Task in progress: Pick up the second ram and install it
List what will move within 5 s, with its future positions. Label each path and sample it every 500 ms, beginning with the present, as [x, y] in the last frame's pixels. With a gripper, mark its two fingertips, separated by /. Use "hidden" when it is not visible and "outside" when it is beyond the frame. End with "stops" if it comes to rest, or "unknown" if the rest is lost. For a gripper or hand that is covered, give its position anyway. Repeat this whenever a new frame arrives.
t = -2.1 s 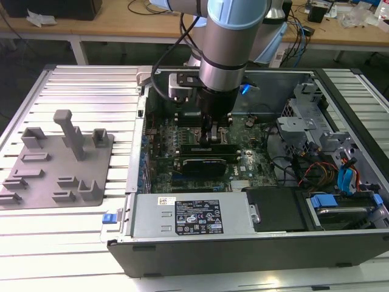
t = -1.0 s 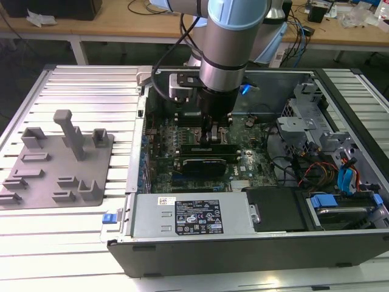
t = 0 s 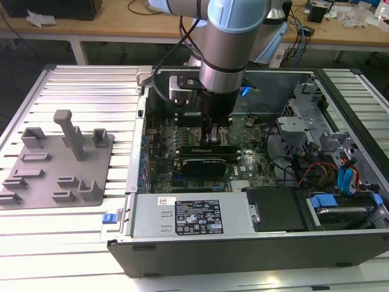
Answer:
gripper: [202, 156]/[202, 156] [202, 157]/[202, 157] [202, 158]/[202, 158] [202, 157]/[202, 159] [202, 152]/[202, 155] [203, 146]/[204, 149] [210, 146]/[211, 149] stops

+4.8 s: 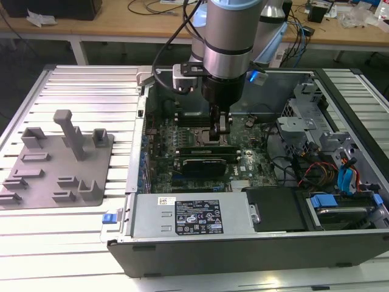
gripper: [211, 148]/[211, 148] [212, 148]/[212, 148] [213, 149]/[213, 149] [220, 151]/[220, 151] [226, 151]/[226, 151] [230, 152]/[230, 152] [230, 154]/[230, 154] [230, 155]/[230, 155] [230, 152]/[230, 152] [230, 150]/[230, 150] [216, 150]/[216, 150]

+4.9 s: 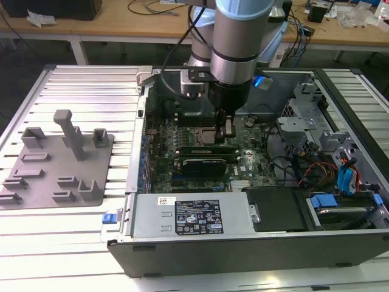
gripper: [219, 150]/[219, 150] [209, 150]/[209, 150] [197, 151]/[197, 151] [194, 154]/[194, 154] [194, 154]/[194, 154] [194, 155]/[194, 155] [194, 155]/[194, 155] [194, 155]/[194, 155] [194, 154]/[194, 154] [194, 149]/[194, 149] [204, 149]/[204, 149]

